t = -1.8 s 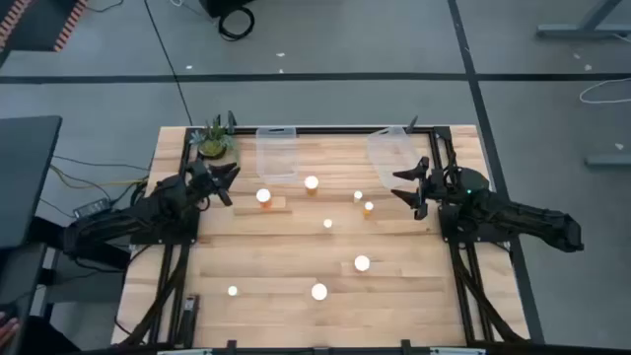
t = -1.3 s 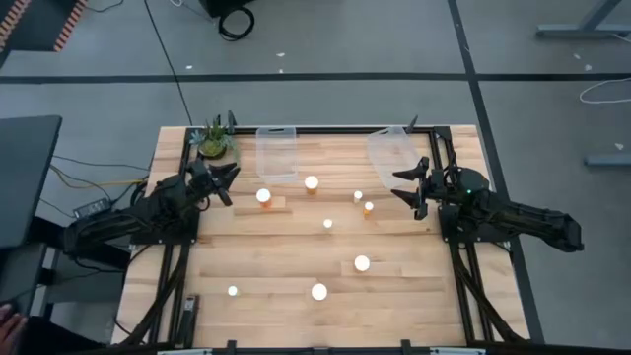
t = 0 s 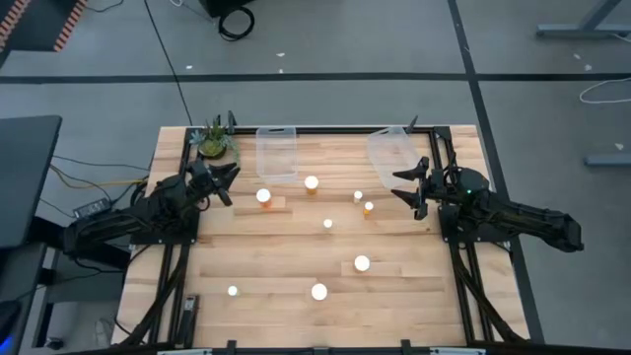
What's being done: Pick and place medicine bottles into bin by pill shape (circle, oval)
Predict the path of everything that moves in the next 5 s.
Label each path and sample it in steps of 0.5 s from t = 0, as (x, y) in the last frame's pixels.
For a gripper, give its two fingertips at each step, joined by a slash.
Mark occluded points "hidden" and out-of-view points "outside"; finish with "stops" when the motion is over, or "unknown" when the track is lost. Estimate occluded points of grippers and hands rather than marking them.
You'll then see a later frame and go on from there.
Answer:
robot's right gripper: (391, 189)/(392, 173) (391, 189)/(392, 173) (391, 189)/(392, 173) (391, 189)/(392, 173) (391, 189)/(392, 173) (391, 189)/(392, 175) (388, 191)/(390, 179) (383, 190)/(387, 181) (371, 190)/(378, 179) (353, 191)/(362, 179) (343, 189)/(352, 177)

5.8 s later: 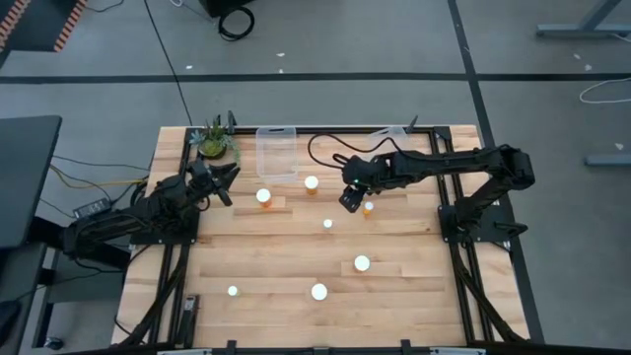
robot's right gripper: (347, 193)/(357, 181) (358, 204)/(369, 193) (364, 212)/(376, 202) (365, 215)/(375, 204) (366, 214)/(373, 206) (367, 213)/(372, 207) (370, 211)/(375, 205) (368, 195)/(374, 190) (367, 162)/(373, 157) (380, 143)/(386, 139) (389, 146)/(395, 142)

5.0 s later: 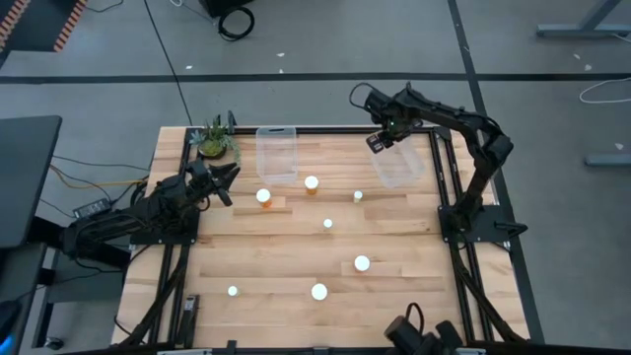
robot's right gripper: (389, 146)/(395, 142) (390, 154)/(396, 150) (389, 155)/(397, 151) (389, 155)/(397, 151) (389, 156)/(397, 151) (384, 149)/(396, 142) (366, 143)/(378, 134) (351, 168)/(361, 158) (353, 186)/(363, 176) (351, 196)/(361, 186) (352, 201)/(362, 192)

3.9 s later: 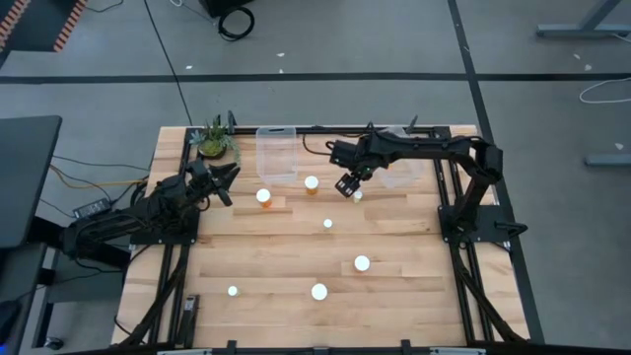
small white pill bottle: (358, 197) hidden hidden hidden hidden hidden hidden hidden hidden hidden (379, 150)
robot's right gripper: (351, 184)/(361, 174) (352, 195)/(362, 186) (353, 201)/(363, 191) (353, 201)/(361, 193) (358, 196)/(364, 191) (364, 174)/(370, 168) (375, 155)/(382, 150) (376, 144)/(382, 140) (378, 153)/(384, 149) (375, 154)/(383, 150) (373, 147)/(381, 142)

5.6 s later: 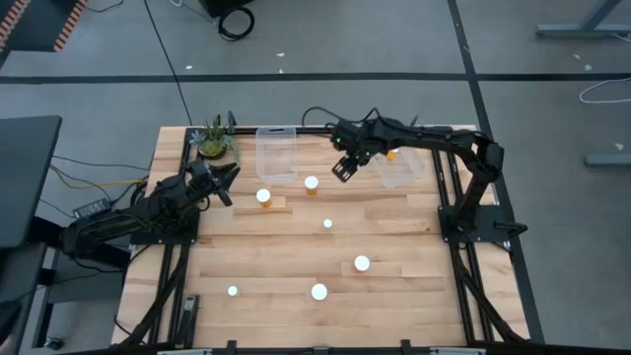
robot's right gripper: (346, 169)/(353, 162) (326, 189)/(333, 181) (308, 199)/(313, 189) (312, 222)/(314, 211) (323, 232)/(325, 217) (327, 232)/(329, 221) (333, 223)/(334, 216) (343, 203)/(345, 196) (375, 177)/(380, 171) (394, 164)/(400, 159) (396, 168)/(402, 164)

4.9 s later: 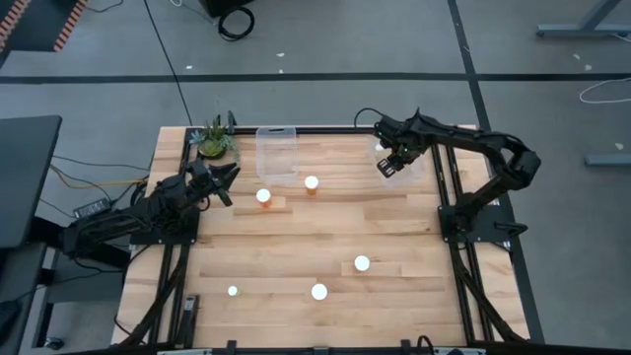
large white-capped pill bottle: (362, 264) (362, 264) (362, 264) (362, 264) (362, 264) (362, 264) hidden hidden hidden hidden (337, 228)
robot's right gripper: (397, 166)/(403, 162) (396, 171)/(403, 168) (395, 172)/(404, 167) (388, 158)/(397, 153) (381, 155)/(390, 148) (367, 190)/(373, 182) (368, 245)/(374, 235) (373, 276)/(380, 267) (364, 268)/(372, 260) (353, 246)/(361, 238) (344, 224)/(351, 216)

